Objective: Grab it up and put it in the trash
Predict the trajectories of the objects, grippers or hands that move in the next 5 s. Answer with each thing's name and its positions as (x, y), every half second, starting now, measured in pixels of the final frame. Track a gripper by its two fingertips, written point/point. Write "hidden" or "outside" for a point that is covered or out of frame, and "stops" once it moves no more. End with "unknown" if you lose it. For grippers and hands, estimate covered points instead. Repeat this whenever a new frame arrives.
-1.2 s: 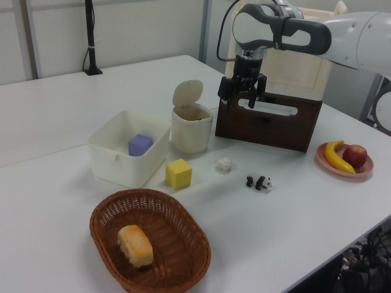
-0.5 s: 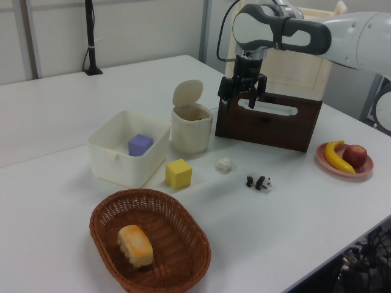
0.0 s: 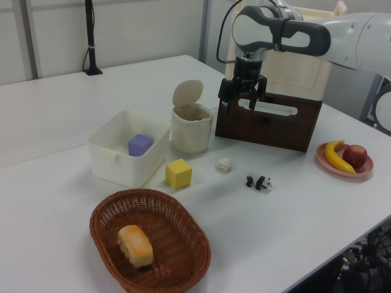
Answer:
white crumpled paper ball: (224, 165) (224, 165) (224, 165) (224, 165) (224, 165) (226, 164) (229, 161) (224, 129) (213, 104) (194, 114) hidden
gripper: (251, 109)/(227, 112) (248, 111)/(229, 114) (242, 120)/(223, 124) (232, 147)/(214, 153) (229, 157)/(211, 165) (235, 155)/(218, 163) (232, 163)/(224, 168) (231, 116)/(223, 119) (218, 100)/(209, 103) (220, 94)/(198, 98) (242, 96)/(218, 102)

